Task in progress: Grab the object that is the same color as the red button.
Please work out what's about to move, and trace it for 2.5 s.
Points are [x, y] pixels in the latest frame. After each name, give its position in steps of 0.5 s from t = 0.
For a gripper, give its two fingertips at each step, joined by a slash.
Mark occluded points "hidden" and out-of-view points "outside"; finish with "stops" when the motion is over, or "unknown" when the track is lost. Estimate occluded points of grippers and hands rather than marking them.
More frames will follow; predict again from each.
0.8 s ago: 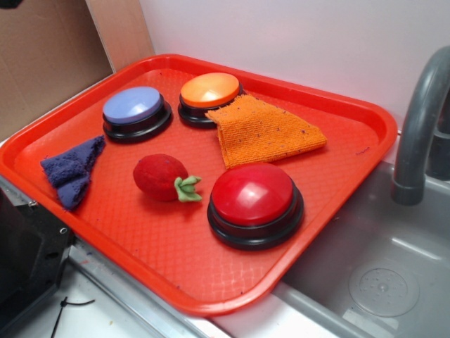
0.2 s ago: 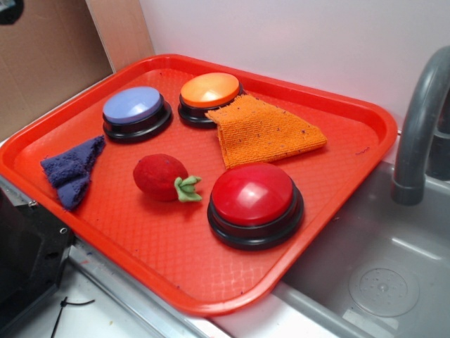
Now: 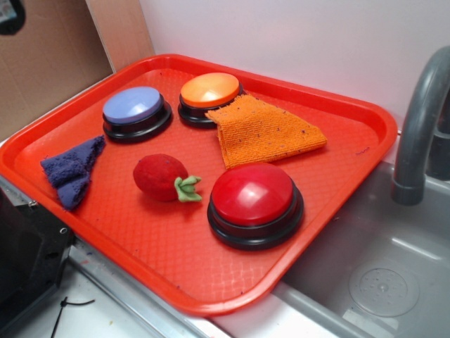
red plush strawberry: [165, 178] [165, 178] [165, 178] [182, 175] [179, 162] [158, 122]
folded orange cloth: [264, 131] [264, 131] [264, 131] [272, 130] stops
robot's right gripper: [21, 3]/[28, 23] [103, 50]/[75, 88] [160, 130]/[132, 168] [198, 168]/[167, 204] [197, 171]/[174, 196] [160, 135]/[154, 151]

